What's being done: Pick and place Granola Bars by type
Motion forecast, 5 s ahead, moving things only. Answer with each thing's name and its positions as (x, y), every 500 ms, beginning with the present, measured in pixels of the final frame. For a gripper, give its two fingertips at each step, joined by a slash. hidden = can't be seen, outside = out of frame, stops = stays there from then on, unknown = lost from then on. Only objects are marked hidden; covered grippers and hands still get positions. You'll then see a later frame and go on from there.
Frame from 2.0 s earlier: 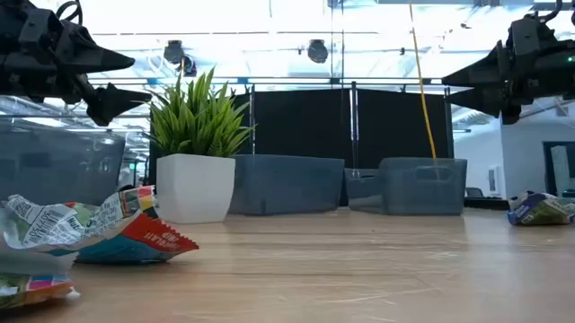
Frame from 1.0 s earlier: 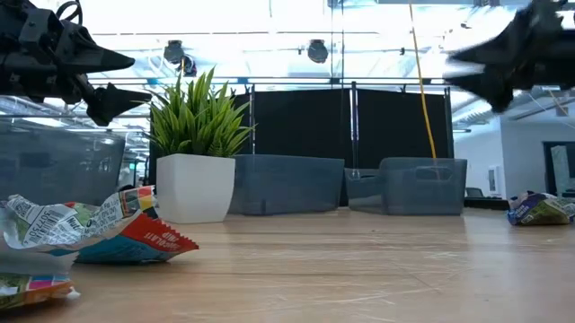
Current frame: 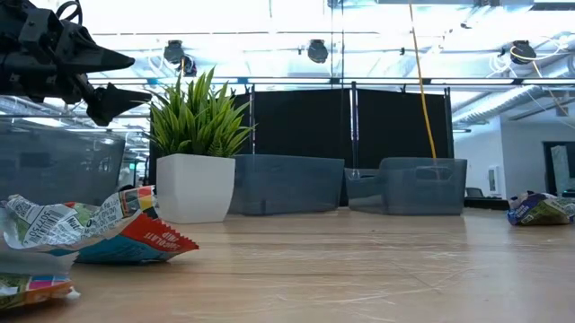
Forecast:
purple and green granola bar: (542, 209) (542, 209) (542, 209) (542, 209) (542, 209) (542, 209) (542, 209) (542, 209) (542, 209) (538, 208) (474, 147)
robot's right gripper: outside outside outside (554, 82)/(478, 81) (539, 158)/(475, 148) (566, 169)/(496, 166) outside/(506, 182) outside/(515, 200) outside/(518, 213) (564, 217)/(538, 215) (509, 189)/(508, 189)

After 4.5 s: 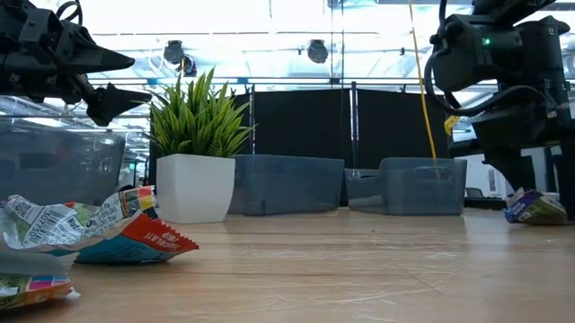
purple and green granola bar: (538, 208) (474, 147) (409, 86) (365, 44) (401, 74) (412, 102) (408, 131) (409, 156) (413, 177) (415, 192) (416, 196)
robot's right gripper: (564, 217)/(538, 215) (509, 189)/(508, 189) (373, 90)/(373, 90) (361, 49)/(361, 49) (403, 80)/(403, 80) (411, 113)/(411, 113) (408, 144)/(408, 144) (414, 170)/(414, 170) (421, 191)/(421, 191) (425, 197)/(422, 198) (430, 197)/(417, 197)

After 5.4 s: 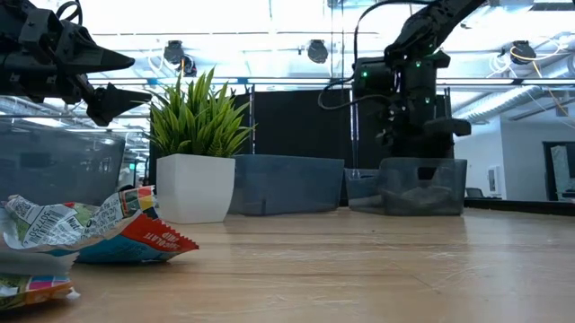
robot's right gripper: (421, 184)/(406, 183) (387, 133)/(379, 132) (391, 90)/(392, 90) (433, 71)/(439, 79) (512, 40)/(503, 58) outside outside outside outside outside outside

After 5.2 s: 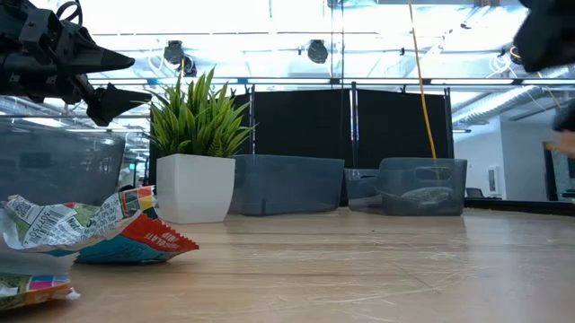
blue and orange granola bar: (570, 144) (534, 51) (519, 1) hidden (331, 51) (321, 81) (305, 131) (301, 156) (305, 164) (309, 172) (310, 182)
robot's right gripper: outside outside outside outside (346, 33)/(346, 33) (292, 102)/(292, 102) (289, 143)/(289, 143) (291, 156)/(291, 156) (303, 168)/(303, 168) (307, 180)/(307, 180) (307, 180)/(309, 180)

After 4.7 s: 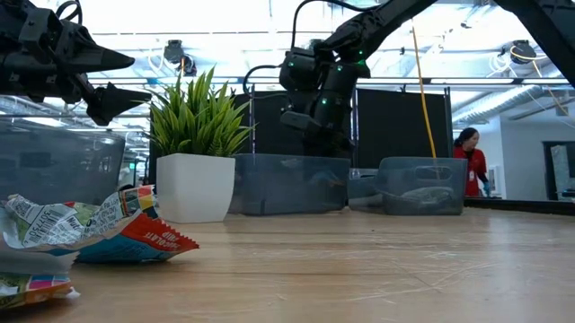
blue and orange granola bar: (311, 176) (309, 186) (308, 192) stops
robot's right gripper: (307, 180)/(307, 180) (304, 179)/(309, 180) (298, 177)/(308, 178) (294, 116)/(301, 120) (342, 58)/(341, 64) (415, 19)/(398, 26) (494, 14)/(452, 18) outside/(506, 92) outside/(547, 149) outside outside

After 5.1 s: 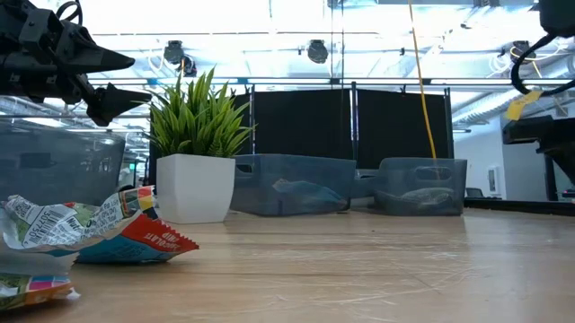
blue and orange granola bar: hidden hidden hidden hidden (432, 62) (365, 82) (304, 111) (286, 156) (289, 182) (293, 187) (296, 191)
robot's right gripper: outside outside outside (537, 134)/(537, 134) (407, 66)/(407, 66) (326, 74)/(326, 74) (285, 114)/(285, 114) (269, 155)/(269, 155) (280, 184)/(280, 184) (279, 193)/(282, 193) (274, 179)/(285, 181)

